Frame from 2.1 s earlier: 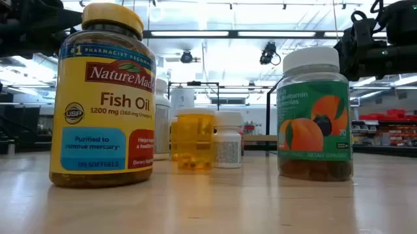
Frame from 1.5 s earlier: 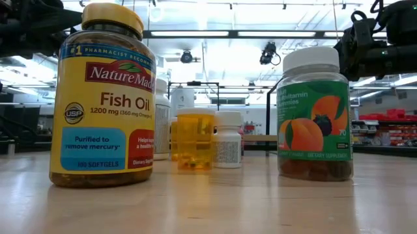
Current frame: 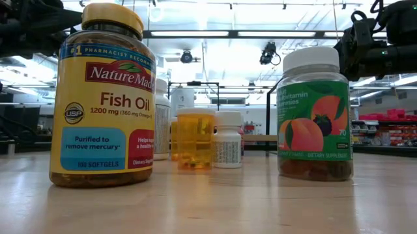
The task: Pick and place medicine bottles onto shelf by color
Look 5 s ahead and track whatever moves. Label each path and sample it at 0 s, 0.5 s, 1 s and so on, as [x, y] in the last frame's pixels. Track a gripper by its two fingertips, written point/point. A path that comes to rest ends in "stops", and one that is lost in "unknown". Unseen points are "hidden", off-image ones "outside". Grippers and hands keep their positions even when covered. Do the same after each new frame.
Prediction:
robot's left gripper: [104, 35]/[87, 19] [104, 35]/[87, 19] [104, 35]/[87, 19] [104, 35]/[87, 19] [110, 31]/[97, 19] [114, 24]/[104, 15] [133, 52]/[129, 43] [139, 62]/[135, 48] [151, 74]/[141, 57] [164, 94]/[155, 85] [157, 119]/[147, 116]

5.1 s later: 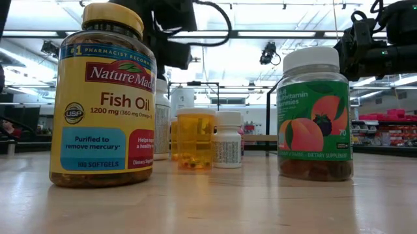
white bottle with purple label: [150, 120] [151, 120] [156, 100] [161, 88] [158, 98] [150, 107] [150, 111] stops
robot's left gripper: [156, 123]/[146, 122] [155, 126]/[148, 125] [163, 106]/[158, 104] [164, 88]/[164, 86] [159, 103]/[165, 103] [153, 114]/[161, 114] [153, 113]/[163, 113] [165, 96]/[173, 98] [171, 90]/[177, 97] [162, 91]/[167, 101] [172, 79]/[176, 84]

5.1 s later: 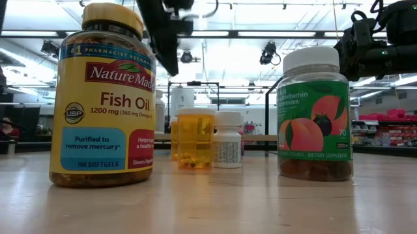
yellow fish oil bottle: [105, 98] [105, 98] [105, 98] [105, 98] [103, 97] [99, 96] [98, 96] [97, 95] [97, 94] [141, 31] [149, 51]
robot's left gripper: [176, 75]/[178, 73] [180, 39]/[171, 14] [170, 28]/outside [148, 34]/outside [136, 66]/[85, 32] [129, 86]/[71, 60] [128, 90]/[75, 67] [128, 94]/[72, 71] [127, 92]/[78, 70] [160, 35]/[137, 2] [181, 56]/[174, 46]

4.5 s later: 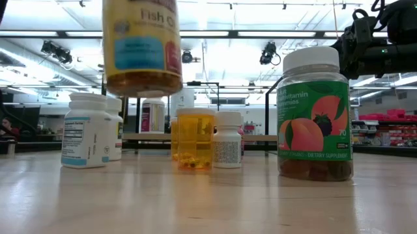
yellow fish oil bottle: [141, 31] [149, 51] [157, 71] [148, 94] [142, 105] stops
robot's left gripper: [160, 35]/[137, 2] [181, 56]/[174, 46] [165, 66]/[166, 64] [148, 95]/[149, 95] [145, 98]/[146, 98] [147, 89]/[149, 90] [167, 65]/[166, 61] [138, 69]/[126, 60] [108, 58]/[93, 48] [75, 64]/[59, 59] [68, 102]/[48, 106]

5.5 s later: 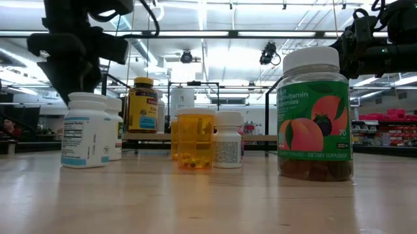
white bottle with black and yellow label: [106, 129] [106, 129] [107, 129] [131, 104] [175, 86] [191, 92] [187, 106] [184, 116] stops
robot's left gripper: [90, 116]/[78, 115] [108, 119]/[98, 115] [112, 127]/[100, 127] [132, 105]/[125, 100] [180, 80]/[182, 74] [199, 94]/[204, 93] [187, 109]/[194, 110] [181, 110]/[188, 112] [178, 112]/[186, 114] [182, 105]/[189, 107] [194, 87]/[199, 88]

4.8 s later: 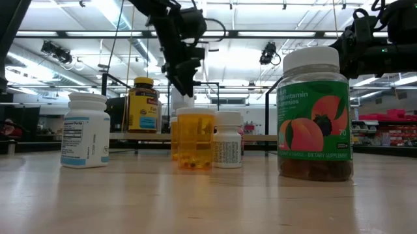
white bottle with blue label: [86, 131] [86, 131] [86, 131] [86, 131] [85, 131] [84, 131] [85, 130] [126, 89] [165, 74] [196, 84] [190, 104]
robot's left gripper: [186, 94]/[192, 96] [202, 84]/[202, 77] [162, 85]/[152, 77] [131, 85]/[108, 76] [116, 106]/[75, 108] [107, 133]/[65, 141] [100, 135]/[74, 139] [139, 86]/[125, 81] [191, 76]/[194, 71] [205, 89]/[210, 86] [190, 116]/[188, 117]

